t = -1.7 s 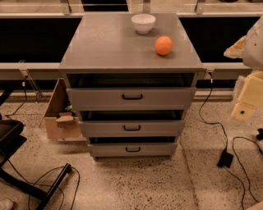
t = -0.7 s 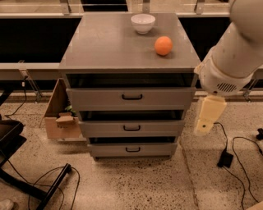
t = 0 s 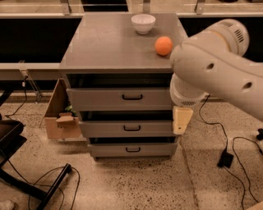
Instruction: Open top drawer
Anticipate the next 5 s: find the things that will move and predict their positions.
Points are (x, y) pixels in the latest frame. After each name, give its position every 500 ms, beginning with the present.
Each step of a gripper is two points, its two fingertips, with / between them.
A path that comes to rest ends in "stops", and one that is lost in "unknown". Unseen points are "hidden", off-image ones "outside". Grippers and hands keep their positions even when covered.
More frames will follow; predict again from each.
robot gripper with yellow fingers: (178, 133)/(175, 123) (180, 132)/(176, 122) (174, 132)/(170, 122) (167, 130)/(163, 120) (167, 125)/(163, 115) (167, 120)/(163, 110) (168, 118)/(164, 108) (169, 117)/(165, 107) (166, 118)/(163, 107) (163, 117)/(162, 106) (167, 110)/(166, 103)

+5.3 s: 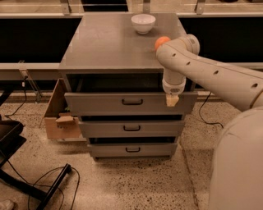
grey drawer with black handle: (131, 97) (132, 101) (132, 103) (132, 104) (132, 104) (132, 106) (132, 110) (132, 113) stops
robot gripper with yellow fingers: (171, 106)/(169, 102) (172, 108)/(171, 104) (174, 115)/(172, 107) (176, 121)/(173, 111) (179, 130)/(176, 119) (181, 137)/(178, 129) (180, 134)/(179, 128) (180, 135)/(179, 130) (181, 136)/(180, 132) (181, 140)/(179, 133) (183, 150)/(178, 136)

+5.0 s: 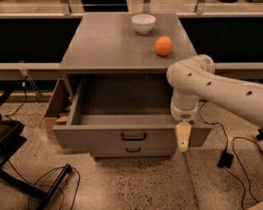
grey drawer with black handle: (132, 113) (132, 113) (132, 113) (132, 119) (133, 125) (134, 129) stops
robot gripper with yellow fingers: (183, 150)/(178, 136) (185, 154)/(180, 140) (190, 166)/(185, 151) (190, 160)/(188, 153) (194, 160)/(193, 155) (199, 165)/(197, 160) (199, 166)/(198, 161) (201, 169)/(199, 164) (202, 175)/(200, 166) (204, 181)/(200, 169) (207, 189)/(201, 172)

